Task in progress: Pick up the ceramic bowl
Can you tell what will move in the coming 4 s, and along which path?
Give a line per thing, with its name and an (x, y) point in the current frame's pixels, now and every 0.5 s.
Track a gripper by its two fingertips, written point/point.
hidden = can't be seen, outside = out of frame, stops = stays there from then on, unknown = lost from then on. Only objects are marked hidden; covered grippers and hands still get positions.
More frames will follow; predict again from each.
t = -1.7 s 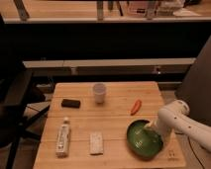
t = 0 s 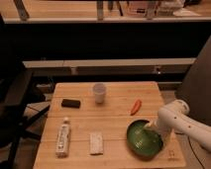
green ceramic bowl: (145, 138) (145, 138) (141, 137) (136, 116) (137, 117) (136, 112) (136, 109) (136, 107) (136, 106)
red sausage: (136, 107) (136, 107) (136, 107) hidden (138, 100) (138, 100) (138, 100) hidden hidden
white robot gripper: (144, 127)/(148, 130) (144, 127)/(148, 130) (146, 129)/(150, 132) (146, 121)/(150, 124) (149, 122)/(152, 125) (147, 115)/(151, 118) (148, 112)/(152, 115) (149, 110)/(152, 112) (148, 109)/(152, 111)

